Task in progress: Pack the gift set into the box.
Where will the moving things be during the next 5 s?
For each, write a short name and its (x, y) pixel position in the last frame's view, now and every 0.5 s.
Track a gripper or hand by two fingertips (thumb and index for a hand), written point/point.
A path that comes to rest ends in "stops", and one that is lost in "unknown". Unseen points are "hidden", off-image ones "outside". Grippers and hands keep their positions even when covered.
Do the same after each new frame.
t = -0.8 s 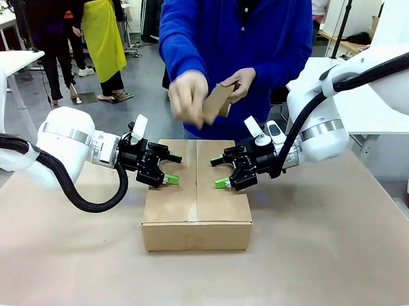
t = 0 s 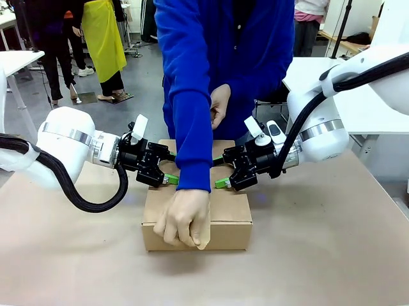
hand on the left: (199, 243)/(193, 246) (207, 240)/(198, 249) (229, 228)/(206, 245) (227, 199)/(205, 220) (224, 171)/(205, 194) (221, 142)/(204, 169) (220, 138)/(205, 164) (219, 134)/(205, 158) (218, 134)/(206, 153) (216, 135)/(206, 147) (215, 135)/(207, 142)
hand on the right: (213, 128)/(209, 121) (210, 130)/(207, 123) (208, 131)/(206, 123) (210, 132)/(206, 125) (211, 133)/(206, 126) (213, 134)/(206, 128) (212, 135)/(205, 134) (210, 135)/(204, 140) (222, 138)/(219, 144) (234, 140)/(234, 148) (246, 143)/(249, 152)

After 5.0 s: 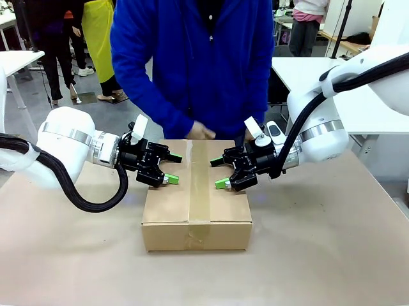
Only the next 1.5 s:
hand on the right: (246, 143)/(249, 152) (248, 145)/(251, 153) (250, 146)/(254, 155) (252, 148)/(256, 156)
robot's left gripper: (179, 182)/(182, 160) (169, 173)/(173, 152) (62, 151)/(67, 131) (87, 148)/(93, 127)
robot's right gripper: (211, 166)/(215, 185) (221, 156)/(226, 175) (335, 143)/(335, 160) (308, 138)/(311, 156)

